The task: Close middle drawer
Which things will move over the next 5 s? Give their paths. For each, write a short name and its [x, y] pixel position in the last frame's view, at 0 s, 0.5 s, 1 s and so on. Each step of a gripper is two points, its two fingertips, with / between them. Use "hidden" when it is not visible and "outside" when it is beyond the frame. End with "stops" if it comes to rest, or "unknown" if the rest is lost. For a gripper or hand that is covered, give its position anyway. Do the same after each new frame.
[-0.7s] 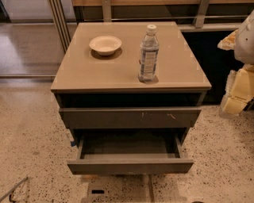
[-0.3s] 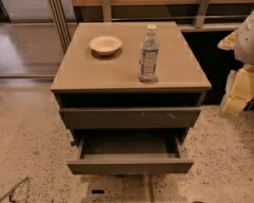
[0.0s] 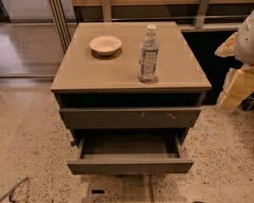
robot gripper: [215, 54]/[219, 109] [200, 91]/[200, 112] [187, 116]/[186, 123] [178, 129]/[178, 133] [176, 134]/[176, 138] [166, 159]/[167, 162] [162, 172]/[162, 175] [160, 178]/[160, 181] [158, 185]/[158, 188] [154, 180]/[155, 183] [152, 178]/[153, 181]

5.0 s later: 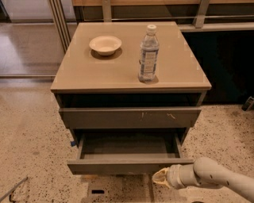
gray drawer: [130, 152] [130, 152] [130, 151] [130, 150] [130, 146] [130, 143] [130, 139] [130, 137] stops
robot gripper: [152, 178]/[153, 181] [153, 176]/[153, 178] [151, 173]/[151, 175] [150, 168]/[150, 170] [149, 161]/[149, 164] [148, 156]/[148, 158] [148, 151]/[147, 153] [148, 148]/[148, 150] [147, 149]/[147, 151] [147, 152]/[147, 154] [149, 160]/[150, 163]

